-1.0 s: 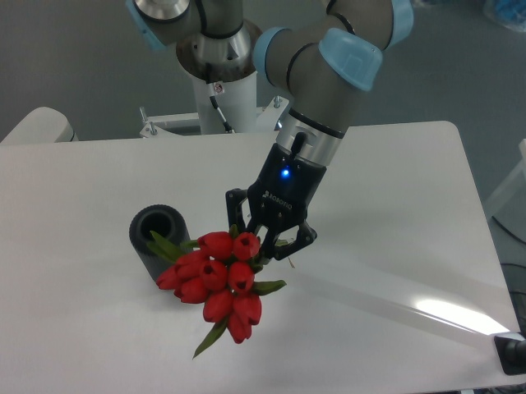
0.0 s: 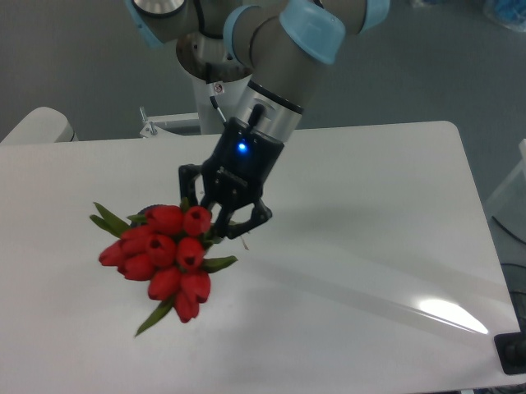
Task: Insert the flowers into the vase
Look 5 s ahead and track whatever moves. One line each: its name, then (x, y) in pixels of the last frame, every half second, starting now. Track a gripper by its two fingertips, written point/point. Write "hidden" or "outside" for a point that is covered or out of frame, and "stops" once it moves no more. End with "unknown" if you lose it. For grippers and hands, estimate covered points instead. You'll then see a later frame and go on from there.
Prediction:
red tulip bouquet: (167, 257) (135, 230) (102, 202) (70, 175) (67, 176) (75, 194) (88, 209) (96, 213) (100, 220) (109, 225) (123, 226)
gripper: (202, 256)/(187, 247) (141, 235)/(127, 223) (116, 212)/(106, 200) (104, 202)/(95, 190) (97, 202)/(89, 190) (106, 217)/(98, 205) (116, 228)/(108, 217) (122, 229)/(115, 219) (123, 235)/(116, 224) (128, 239)/(120, 226) (135, 244)/(120, 220)

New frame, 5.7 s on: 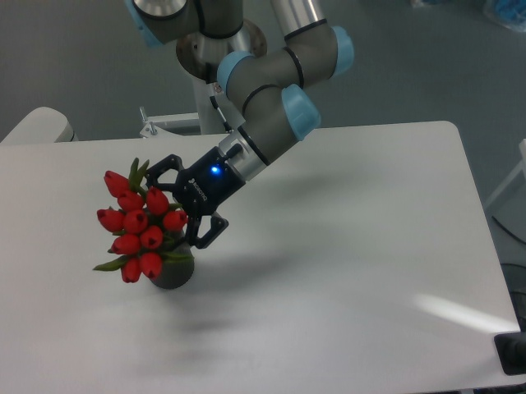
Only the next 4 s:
gripper: (167, 251)/(136, 208) (177, 247)/(147, 207) (175, 240)/(144, 200) (211, 230)/(178, 196) (288, 219)/(245, 193) (385, 208)/(334, 191) (452, 177)/(398, 167) (472, 142)/(424, 119) (491, 147)/(449, 117)

